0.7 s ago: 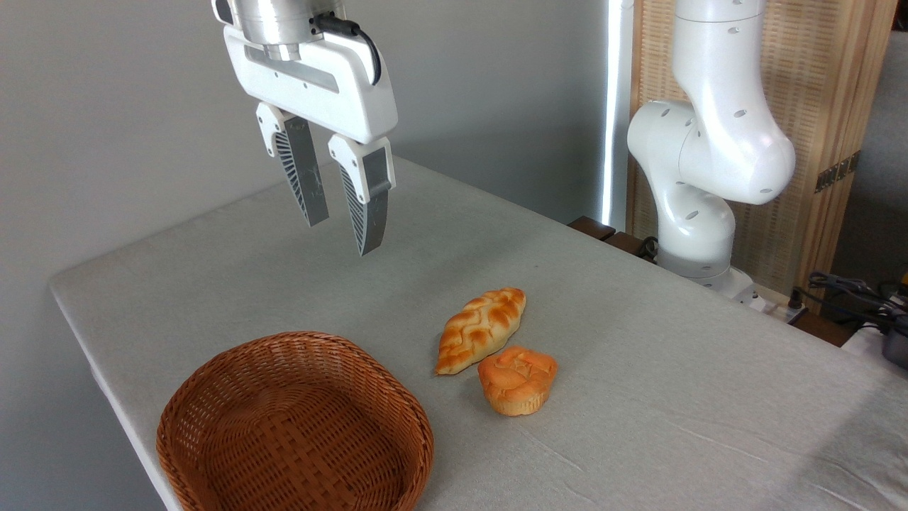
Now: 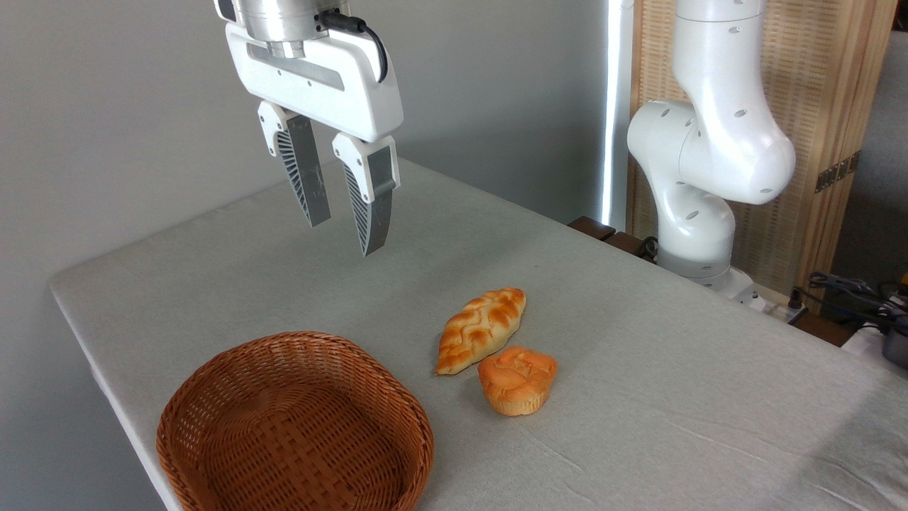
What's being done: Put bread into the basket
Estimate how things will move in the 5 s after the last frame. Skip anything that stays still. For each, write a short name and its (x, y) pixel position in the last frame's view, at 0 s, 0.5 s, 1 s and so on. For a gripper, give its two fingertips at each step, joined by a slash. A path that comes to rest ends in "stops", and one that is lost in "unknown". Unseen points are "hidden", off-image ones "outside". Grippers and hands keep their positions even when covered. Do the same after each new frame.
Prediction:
long braided bread loaf: (481, 329) (481, 329) (481, 329) (468, 326) (453, 321) (437, 316) (336, 330) (257, 368) (243, 387) (250, 394) (248, 392)
white robot gripper with grey fingers: (321, 223)/(373, 253) (367, 236)/(418, 266) (413, 250)/(462, 278) (425, 264)/(466, 289) (427, 277)/(460, 298) (429, 291)/(454, 308) (334, 306)/(357, 324) (261, 341)/(281, 365) (243, 353)/(264, 385) (240, 350)/(266, 391) (252, 300)/(291, 337)

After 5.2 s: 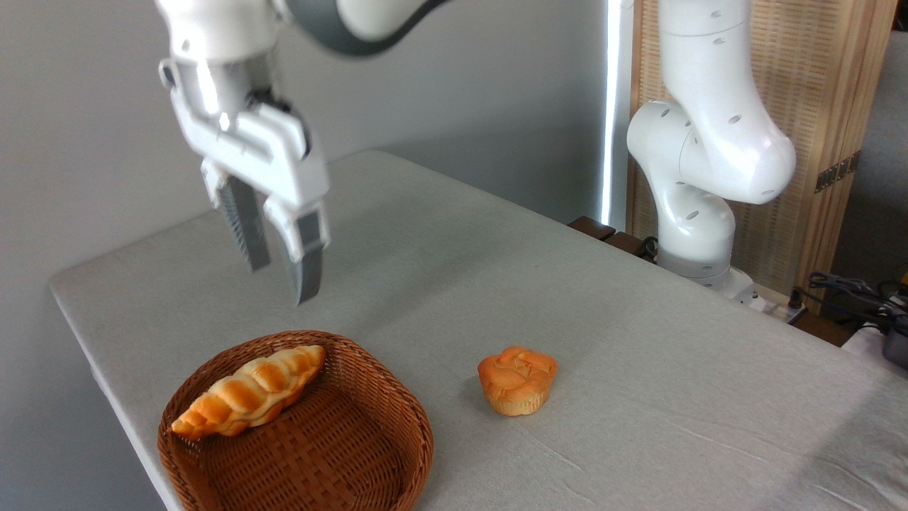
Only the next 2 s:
white robot gripper with grey fingers: (260, 268)/(306, 301) (309, 241)/(359, 270) (318, 242)/(368, 271) (326, 243)/(377, 272) (335, 244)/(386, 273)

